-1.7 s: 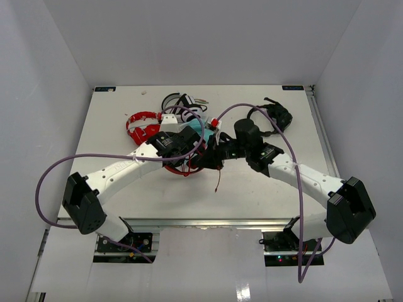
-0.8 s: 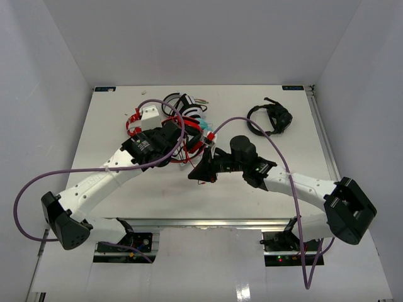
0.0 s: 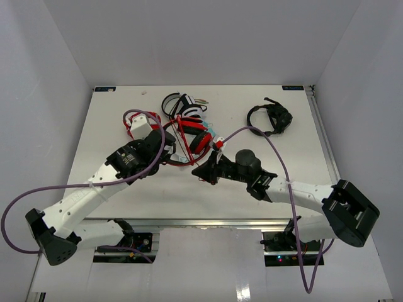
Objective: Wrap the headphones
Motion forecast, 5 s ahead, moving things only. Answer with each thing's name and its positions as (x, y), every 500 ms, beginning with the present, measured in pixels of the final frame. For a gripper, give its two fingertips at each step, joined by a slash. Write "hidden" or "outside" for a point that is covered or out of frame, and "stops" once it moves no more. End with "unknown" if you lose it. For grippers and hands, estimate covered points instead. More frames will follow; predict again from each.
red and black headphones with red cable: (187, 142) (190, 142) (192, 142) (193, 146) (194, 150) (202, 162) (211, 176) (212, 180) (206, 177) (199, 173) (198, 177)
robot's left gripper: (159, 150)/(160, 150) (166, 151)/(166, 151) (171, 154)/(171, 154) (173, 159)/(174, 159) (173, 161)/(173, 160) (182, 164)/(182, 164) (192, 170)/(193, 171) (195, 175)/(195, 175) (184, 174)/(184, 174) (181, 175)/(181, 175) (180, 181)/(180, 181)
robot's right gripper: (192, 172)/(192, 172) (196, 166)/(196, 166) (193, 162)/(193, 162) (198, 168)/(199, 167) (196, 176)/(196, 175) (200, 176)/(201, 176) (210, 181)/(210, 181) (216, 176)/(216, 176) (215, 175)/(215, 175) (216, 168)/(216, 167) (214, 172)/(214, 171)

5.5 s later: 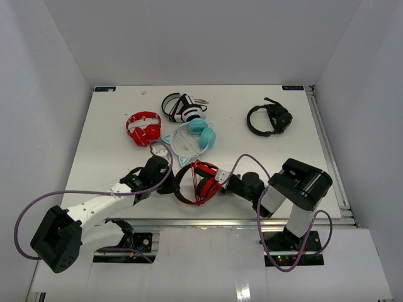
red and black headphones with red cable: (197, 182) (198, 183) (201, 180) (201, 173) (200, 169) (195, 170) (192, 170) (193, 167) (191, 157) (185, 149) (184, 137)
robot's left gripper: (179, 188)/(180, 188) (181, 189)/(181, 189) (187, 186)/(187, 186) (190, 183)/(190, 183) (194, 181)/(194, 180) (191, 186)/(191, 185) (192, 190)/(192, 189) (189, 190)/(189, 190) (181, 170)/(181, 169) (162, 165)/(163, 165) (161, 147)/(162, 147)
robot's right gripper: (215, 176)/(216, 174) (217, 175)/(217, 174) (216, 170)/(216, 169) (212, 167)/(212, 167) (209, 169)/(209, 168) (200, 153)/(201, 152) (200, 154)/(202, 152) (202, 155)/(204, 152) (219, 166)/(223, 162) (218, 144)/(225, 140) (212, 164)/(216, 162)

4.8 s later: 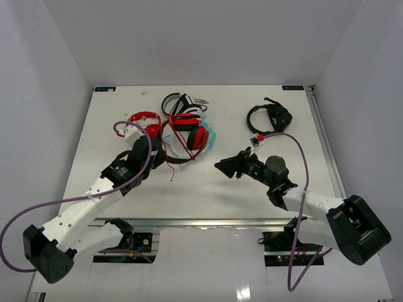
red and black headphones with red cable: (184, 139) (183, 133) (183, 132) (183, 134) (186, 137) (186, 136) (186, 135) (183, 137) (177, 137) (176, 139) (178, 149)
robot's left gripper: (162, 151)/(163, 151) (160, 146)/(161, 146) (162, 140)/(163, 140) (163, 146)/(164, 145) (168, 149)/(168, 149) (170, 150)/(171, 149) (170, 149)/(171, 149) (165, 150)/(166, 150) (154, 151)/(154, 151) (151, 152)/(152, 151) (149, 157)/(150, 157)
robot's right gripper: (215, 164)/(220, 161) (208, 168)/(210, 172) (193, 166)/(195, 173) (189, 182)/(194, 176) (183, 187)/(187, 175) (174, 181)/(178, 168) (173, 176)/(173, 176) (183, 173)/(183, 172) (203, 176)/(203, 175) (215, 174)/(215, 174) (227, 126)/(228, 125)

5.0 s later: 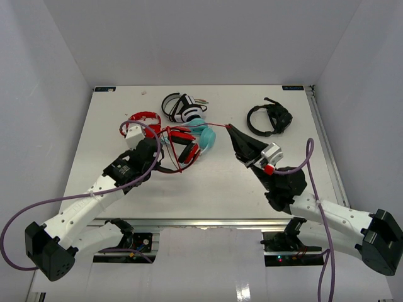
red and black headphones with red cable: (178, 149) (177, 145) (178, 132) (183, 139) (187, 156) (187, 167) (186, 168) (184, 170) (183, 171) (184, 173) (182, 179)
robot's left gripper: (149, 157)/(150, 157) (149, 153)/(150, 153) (152, 144)/(153, 143) (162, 146)/(163, 146) (169, 171)/(169, 171) (172, 182)/(172, 181) (174, 186)/(174, 185) (173, 188)/(173, 187) (170, 187)/(170, 186) (170, 187)/(170, 187) (166, 191)/(166, 191)
robot's right gripper: (227, 125)/(228, 125) (218, 141)/(218, 141) (211, 175)/(211, 175) (205, 175)/(205, 175) (206, 171)/(206, 171) (203, 170)/(204, 170) (195, 166)/(195, 166) (190, 166)/(190, 166) (187, 167)/(187, 167) (187, 167)/(188, 167) (193, 173)/(194, 173)

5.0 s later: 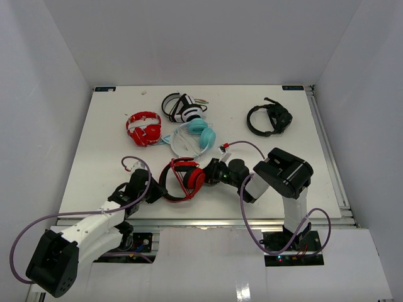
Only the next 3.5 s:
red and black headphones with red cable: (182, 179) (183, 179) (185, 181) (190, 183) (196, 185) stops
robot's left gripper: (166, 191)/(166, 191) (166, 189)/(166, 189) (166, 189)/(167, 188) (170, 189)/(171, 189) (175, 189)/(178, 188) (160, 189)/(180, 185) (157, 156)/(178, 153) (150, 173)/(170, 171)
robot's right gripper: (194, 174)/(195, 174) (198, 174)/(202, 174) (197, 170)/(201, 170) (221, 162)/(226, 164) (231, 168)/(238, 169) (232, 149)/(243, 149) (230, 141)/(248, 140) (246, 164)/(265, 162)

